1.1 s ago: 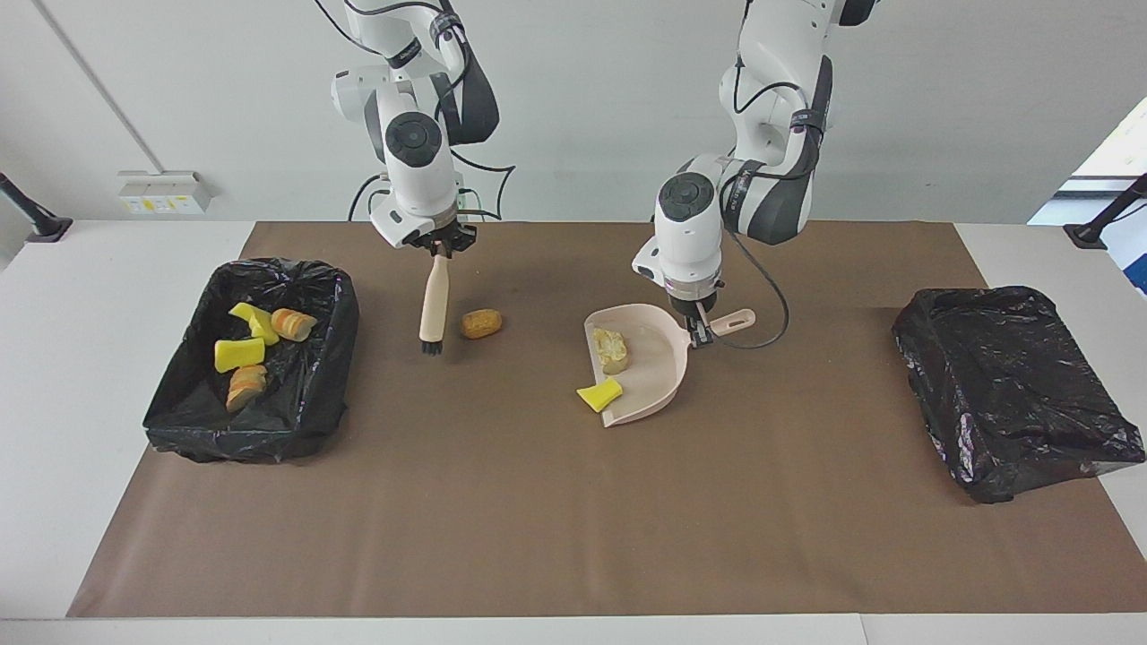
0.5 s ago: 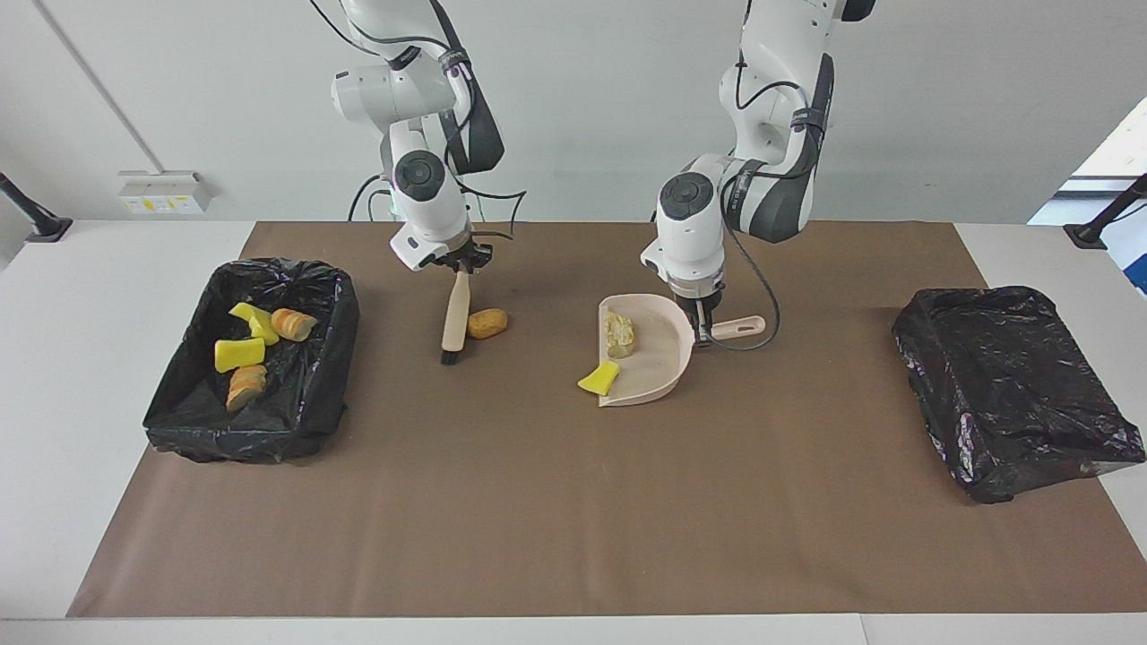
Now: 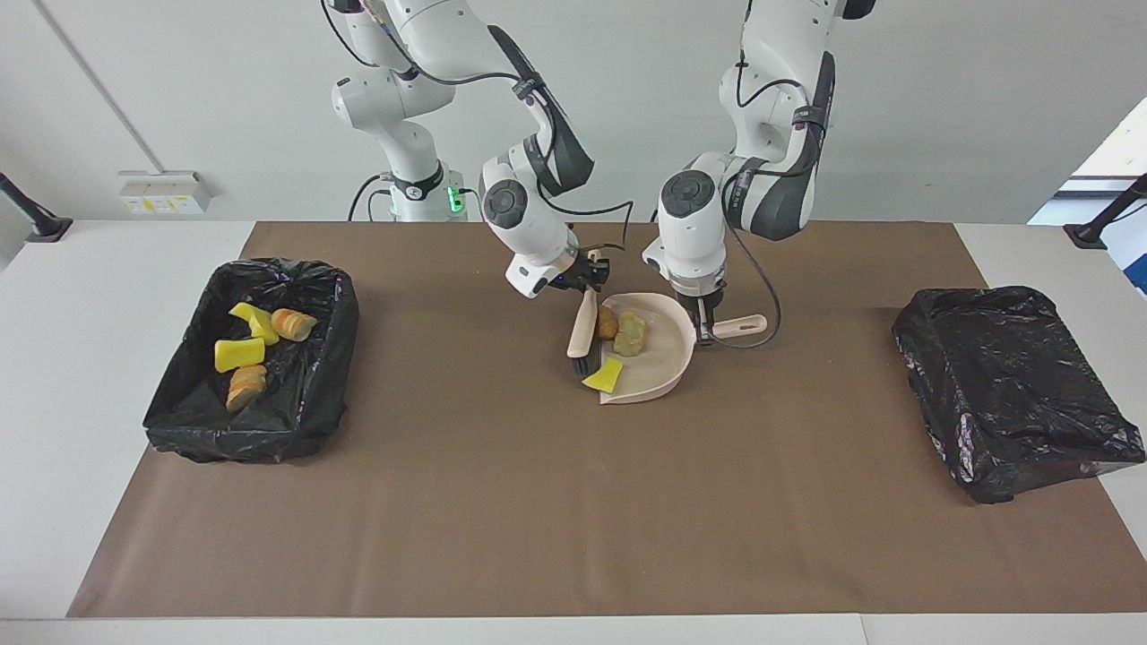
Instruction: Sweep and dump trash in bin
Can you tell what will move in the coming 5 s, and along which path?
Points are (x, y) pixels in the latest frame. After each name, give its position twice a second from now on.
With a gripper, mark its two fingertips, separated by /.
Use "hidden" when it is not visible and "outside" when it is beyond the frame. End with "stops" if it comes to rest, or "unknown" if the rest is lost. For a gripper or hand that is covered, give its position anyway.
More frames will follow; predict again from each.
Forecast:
wooden-handled brush: (584, 322) (603, 319) (579, 312) (563, 318) (571, 312) (583, 292) (586, 272) stops
beige dustpan: (654, 348) (660, 348) (683, 352) (733, 353) (797, 343) (911, 337) (1093, 336) (1104, 333) (1119, 315) (1025, 336) (860, 376)
brown bread roll: (606, 322) (645, 312) (662, 317) (706, 316) (765, 306) (873, 299) (1041, 299) (1006, 307) (985, 311) hidden hidden
pale bread chunk: (629, 335) (660, 332) (680, 336) (727, 335) (789, 325) (903, 317) (1077, 313) (1036, 328) (1017, 338) hidden hidden
yellow wedge piece: (604, 374) (617, 381) (640, 385) (694, 387) (765, 377) (897, 366) (1097, 356) (1062, 370) (1041, 375) stops
robot's left gripper: (704, 330)/(706, 344) (706, 331)/(708, 345) (728, 337)/(730, 352) (798, 336)/(804, 351) (961, 307)/(973, 322) (1125, 292)/(1140, 305) outside outside outside (1089, 294)/(1102, 312) (863, 352)/(877, 366)
robot's right gripper: (578, 289)/(589, 288) (623, 290)/(635, 288) (556, 272)/(569, 271) (541, 286)/(554, 285) (592, 251)/(604, 252) (591, 244)/(603, 244) (579, 239)/(591, 239) (577, 243)/(589, 243) (564, 242)/(604, 241) (565, 248)/(610, 247) (515, 270)/(564, 271)

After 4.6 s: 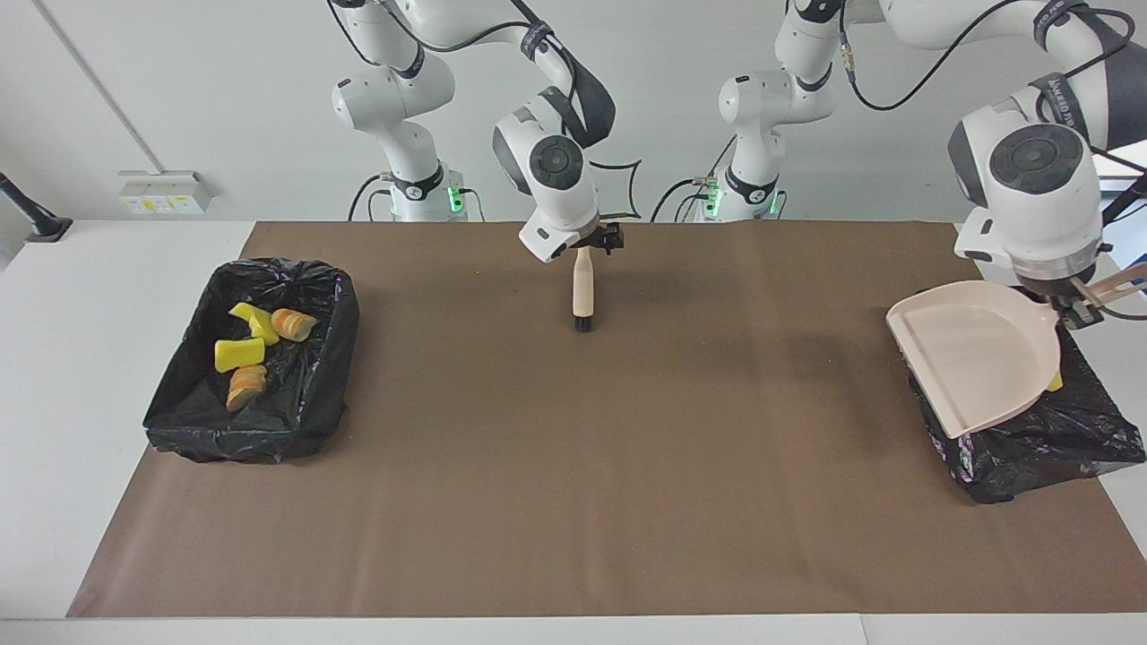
beige dustpan: (986, 349) (828, 383) (693, 408) (630, 408) (585, 421) stops
robot's left gripper: (1048, 307)/(1061, 324) (831, 354)/(846, 367) (713, 341)/(731, 347) (631, 342)/(649, 346) (584, 366)/(602, 367) (575, 367)/(595, 369) (599, 364)/(653, 363) (744, 297)/(803, 297) (840, 204)/(906, 209) (885, 191)/(955, 197) (885, 193)/(956, 198)
robot's right gripper: (560, 253)/(605, 252) (497, 273)/(548, 275) (417, 266)/(472, 270) (318, 241)/(379, 245) (253, 237)/(316, 239) stops

